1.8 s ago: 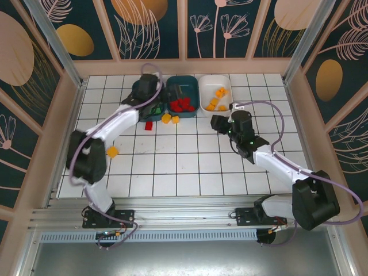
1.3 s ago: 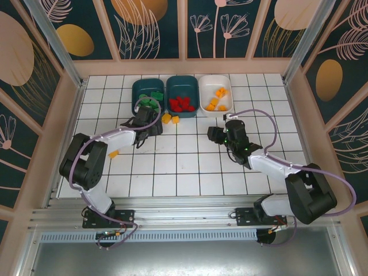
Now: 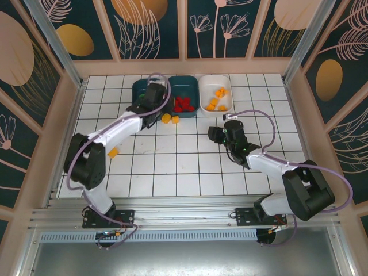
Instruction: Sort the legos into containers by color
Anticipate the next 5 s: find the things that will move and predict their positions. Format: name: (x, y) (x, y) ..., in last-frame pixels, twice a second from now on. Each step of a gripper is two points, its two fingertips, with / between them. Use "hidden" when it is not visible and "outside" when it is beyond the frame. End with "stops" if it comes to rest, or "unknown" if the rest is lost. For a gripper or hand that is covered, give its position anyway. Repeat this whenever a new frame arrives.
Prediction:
yellow lego brick: (113, 152) hidden (113, 152) hidden hidden hidden hidden hidden hidden (217, 107) (217, 107)
robot's left gripper: (165, 101)/(170, 101) (180, 92)/(187, 92) (168, 98)/(184, 96) (107, 140)/(124, 128) (108, 160)/(121, 146) (108, 159)/(114, 152) (144, 118)/(149, 114) (208, 93)/(214, 92) (209, 95)/(220, 93) (171, 93)/(184, 89) (121, 142)/(135, 130)
robot's right gripper: (212, 128)/(223, 129) (213, 128)/(224, 128) (209, 129)/(222, 129) (179, 131)/(191, 128) (188, 139)/(199, 136) (189, 138)/(201, 134) (202, 134)/(212, 134) (219, 130)/(230, 132) (223, 127)/(234, 131) (198, 127)/(210, 127) (171, 123)/(182, 120)

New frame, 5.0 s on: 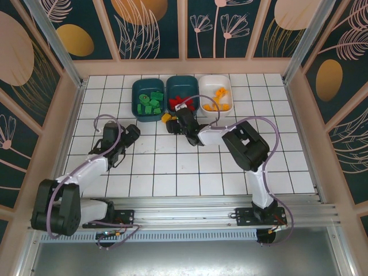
small yellow lego brick: (175, 120) hidden hidden hidden hidden hidden (208, 100) stops
yellow lego brick: (166, 118) (166, 118) (166, 118) (166, 118) hidden hidden hidden (175, 112) (201, 99) (206, 101) (206, 101)
robot's left gripper: (121, 143)/(135, 130) (118, 142)/(132, 130) (131, 141)/(143, 133) (160, 122)/(172, 120) (160, 121)/(172, 121) (162, 121)/(172, 121) (163, 119)/(169, 120) (167, 121)/(172, 122) (201, 97)/(206, 97) (203, 91)/(217, 94) (148, 98)/(169, 100)
robot's right gripper: (170, 123)/(182, 120) (173, 120)/(180, 119) (178, 119)/(184, 119) (210, 93)/(217, 94) (211, 98)/(221, 100) (215, 102)/(226, 104) (214, 106)/(225, 108) (214, 106)/(225, 108) (220, 111)/(231, 113) (228, 107)/(242, 110) (208, 109)/(228, 105)

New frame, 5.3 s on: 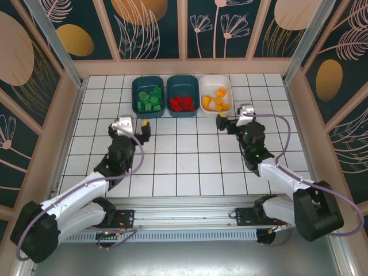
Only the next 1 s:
robot's left gripper: (121, 121)/(143, 120) (98, 133)/(119, 129) (92, 129)/(112, 123)
robot's right gripper: (221, 112)/(241, 110) (243, 118)/(262, 119) (247, 126)/(266, 128)

